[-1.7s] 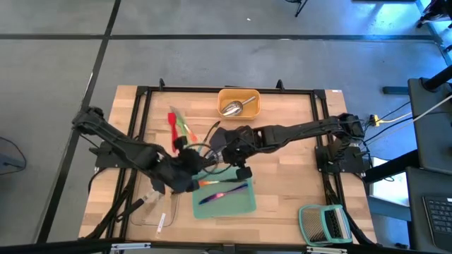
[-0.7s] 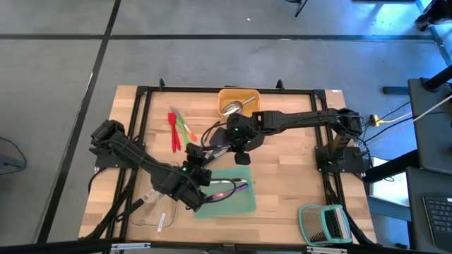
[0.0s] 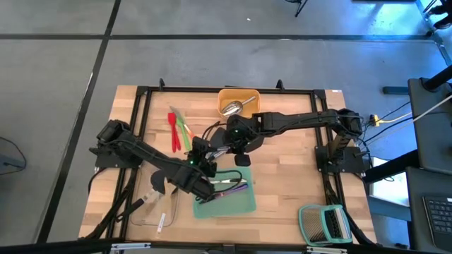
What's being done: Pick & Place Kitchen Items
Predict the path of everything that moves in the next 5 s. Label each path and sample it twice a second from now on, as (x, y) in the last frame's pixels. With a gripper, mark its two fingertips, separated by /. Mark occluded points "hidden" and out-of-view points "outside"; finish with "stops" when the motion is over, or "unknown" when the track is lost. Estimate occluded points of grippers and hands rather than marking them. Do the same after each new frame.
black serving spoon: (203, 168) (203, 168) (203, 168) (204, 168) (204, 169) (191, 193) (182, 208) (171, 205) (155, 192) (148, 181) (146, 170)
robot's left gripper: (208, 141)/(206, 150) (207, 145)/(206, 148) (198, 153)/(198, 156) (198, 167)/(200, 170) (186, 183)/(189, 186) (166, 209)/(169, 211) (151, 223)/(154, 225) (141, 217)/(144, 219) (122, 196)/(124, 198) (118, 182)/(120, 184) (126, 175)/(128, 177)
robot's right gripper: (227, 153)/(226, 151) (227, 151)/(226, 148) (226, 147)/(225, 137) (230, 153)/(227, 142) (264, 179)/(254, 169) (262, 173)/(254, 162) (260, 178)/(252, 167) (261, 182)/(253, 171) (252, 171)/(246, 160) (242, 163)/(237, 152) (243, 166)/(237, 156)

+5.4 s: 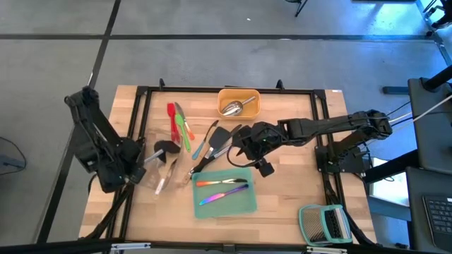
black serving spoon: (152, 157) (150, 159) (150, 163) (151, 166) (151, 169) (152, 169) (152, 169) (153, 173) (155, 177) stops
robot's left gripper: (134, 169)/(136, 171) (132, 177)/(136, 179) (135, 182)/(141, 184) (146, 162)/(153, 165) (159, 140)/(164, 144) (156, 121)/(161, 125) (157, 122)/(162, 125) (153, 130)/(159, 133) (158, 129)/(163, 132) (188, 143)/(192, 147) (200, 149)/(206, 154)
robot's right gripper: (243, 167)/(238, 156) (246, 170)/(240, 160) (247, 171)/(242, 160) (248, 171)/(243, 161) (254, 177)/(249, 166) (264, 178)/(260, 166) (267, 180)/(264, 168) (267, 174)/(266, 161) (267, 172)/(266, 160) stops

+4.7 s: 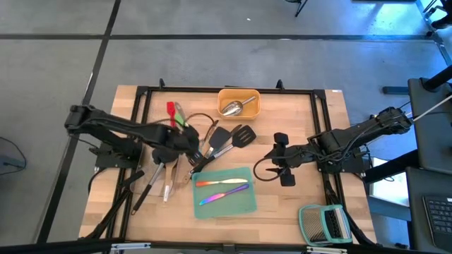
solid black spatula: (211, 150) (211, 150) (211, 150) (211, 150) (211, 149) (211, 147) (212, 149) (209, 148) (194, 157) (179, 165) (164, 174)
green cutting board: (224, 193) (224, 193) (224, 193) (224, 193) (224, 193) (224, 193) (234, 198) stops
orange-handled knife: (221, 182) (221, 182) (221, 182) (221, 182) (221, 182) (221, 182) (230, 186) stops
iridescent purple knife: (223, 194) (223, 194) (223, 194) (223, 194) (223, 194) (223, 194) (232, 198) stops
robot's left gripper: (194, 145)/(198, 149) (206, 148)/(213, 155) (207, 146)/(214, 153) (209, 145)/(215, 151) (209, 146)/(215, 153) (212, 149)/(213, 151) (217, 148)/(217, 148) (216, 146)/(216, 146) (205, 152)/(205, 152) (175, 164)/(175, 164) (172, 173)/(172, 173)

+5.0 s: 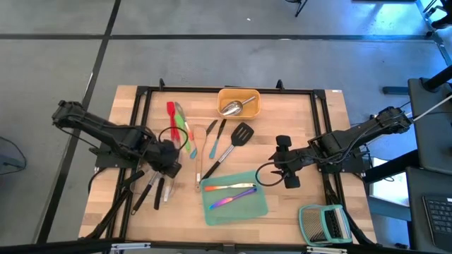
robot's left gripper: (172, 173)/(172, 173) (176, 178)/(176, 178) (170, 176)/(172, 177) (158, 170)/(164, 172) (164, 159)/(166, 160) (166, 162)/(166, 163) (168, 154)/(168, 154) (200, 141)/(200, 141) (219, 149)/(220, 150) (223, 126)/(223, 126) (219, 127)/(219, 127)
robot's right gripper: (272, 172)/(270, 160) (271, 172)/(269, 160) (271, 172)/(269, 160) (270, 172)/(268, 160) (269, 171)/(267, 159) (270, 171)/(268, 159) (270, 172)/(268, 160) (271, 172)/(269, 160) (261, 167)/(257, 156) (255, 148)/(255, 137) (250, 146)/(249, 136)

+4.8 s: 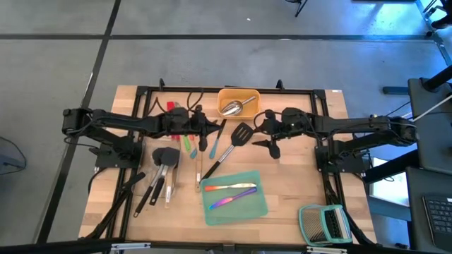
robot's left gripper: (222, 127)/(222, 127) (217, 121)/(217, 121) (216, 114)/(216, 114) (225, 117)/(225, 118) (226, 121)/(226, 121) (217, 134)/(217, 134) (205, 124)/(205, 125) (213, 134)/(213, 135) (221, 142)/(221, 142) (220, 131)/(220, 132) (211, 115)/(211, 115)
robot's right gripper: (252, 144)/(251, 133) (246, 142)/(245, 132) (243, 141)/(242, 131) (241, 145)/(239, 135) (241, 145)/(239, 135) (239, 153)/(236, 142) (238, 151)/(236, 140) (238, 147)/(237, 136) (240, 143)/(241, 133) (239, 137)/(239, 136) (234, 130)/(234, 130)

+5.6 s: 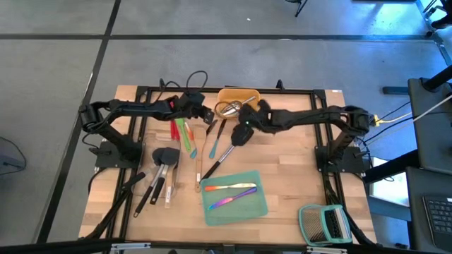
wooden spoon: (199, 157) (199, 157) (199, 157) (199, 157) (199, 157) (199, 157) (199, 157) (199, 157) (201, 158) (208, 159) (210, 159)
orange plastic container: (239, 104) (239, 104) (239, 104) (231, 103) (228, 103) (225, 102) stops
metal scoop: (237, 107) (237, 107) (237, 107) (229, 105) (226, 105) (224, 105) stops
robot's left gripper: (211, 109)/(211, 109) (201, 114)/(202, 114) (194, 113)/(194, 113) (192, 117)/(192, 117) (172, 114)/(172, 114) (171, 109)/(171, 109) (172, 113)/(172, 113) (182, 126)/(182, 126) (195, 139)/(195, 139) (204, 146)/(204, 146) (210, 146)/(210, 146)
robot's right gripper: (244, 115)/(244, 115) (262, 101)/(262, 101) (263, 102)/(263, 102) (253, 107)/(253, 107) (246, 107)/(246, 107) (242, 119)/(242, 119) (245, 135)/(245, 135) (256, 131)/(256, 131) (257, 131)/(257, 131) (259, 132)/(259, 132) (262, 131)/(262, 131)

